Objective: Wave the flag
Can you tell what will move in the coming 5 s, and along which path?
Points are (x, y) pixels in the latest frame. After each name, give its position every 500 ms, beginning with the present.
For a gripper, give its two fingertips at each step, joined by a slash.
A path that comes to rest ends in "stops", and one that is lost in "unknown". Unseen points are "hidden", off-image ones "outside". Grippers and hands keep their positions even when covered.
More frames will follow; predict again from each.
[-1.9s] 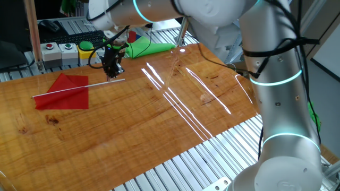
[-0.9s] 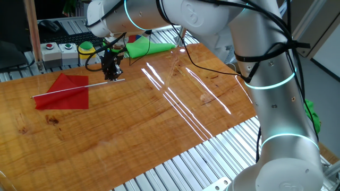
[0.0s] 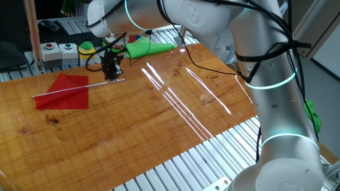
red flag with white pole: (67, 92) (67, 92) (67, 92) (67, 92) (67, 92) (67, 92) (68, 93) (69, 93) (72, 94) (79, 96) (91, 100)
gripper: (107, 79)/(109, 82) (107, 79)/(109, 82) (106, 79)/(109, 82) (102, 77)/(105, 79) (101, 78)/(106, 83) (102, 79)/(107, 85) (104, 81)/(108, 84) (106, 83)/(107, 83) (105, 79)/(106, 79) (105, 71)/(106, 72) (107, 61)/(108, 61)

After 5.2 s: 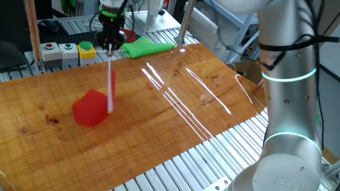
red flag with white pole: (96, 102) (110, 101) (127, 89) (144, 73) (150, 72) (147, 72) (142, 73) (137, 77) (140, 78) (145, 78) (145, 77)
gripper: (109, 54)/(110, 54) (110, 46)/(111, 45) (114, 29)/(115, 29) (116, 24)/(117, 24) (117, 26)/(118, 26) (115, 25)/(116, 25) (117, 27)/(118, 27) (115, 24)/(116, 24) (116, 26)/(117, 26) (122, 23)/(122, 23) (122, 20)/(122, 20)

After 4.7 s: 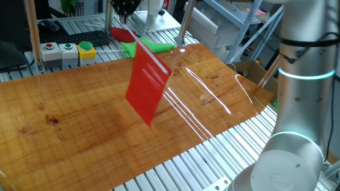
red flag with white pole: (147, 78) (144, 76) (142, 75) (141, 76) (139, 78) (129, 80) (123, 80) (125, 80) (140, 75) (152, 70) (155, 68)
gripper: (122, 23)/(122, 23) (121, 19)/(122, 19) (122, 20)/(123, 20) (120, 18)/(121, 18) (119, 20)/(120, 21) (116, 18)/(116, 19) stops

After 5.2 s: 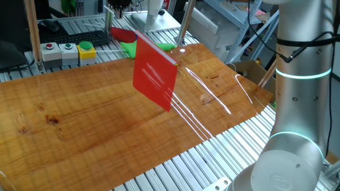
red flag with white pole: (154, 68) (139, 72) (124, 77) (113, 80) (125, 79) (138, 78) (148, 73) (152, 71) (145, 75) (137, 86) (137, 89)
gripper: (117, 19)/(118, 19) (116, 20)/(117, 20) (116, 20)/(117, 20) (117, 20)/(118, 20) (118, 20)/(119, 20) (119, 20)/(120, 19) (120, 20)/(121, 20) (120, 20)/(120, 20) (117, 25)/(118, 25) (116, 34)/(117, 34) (116, 38)/(117, 38)

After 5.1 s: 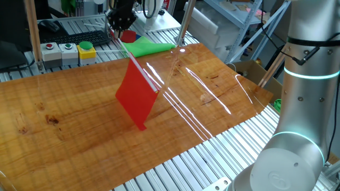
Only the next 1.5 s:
red flag with white pole: (137, 89) (130, 100) (124, 112) (121, 116)
gripper: (116, 38)/(116, 38) (117, 41)/(117, 41) (116, 42)/(118, 42) (110, 42)/(123, 41)

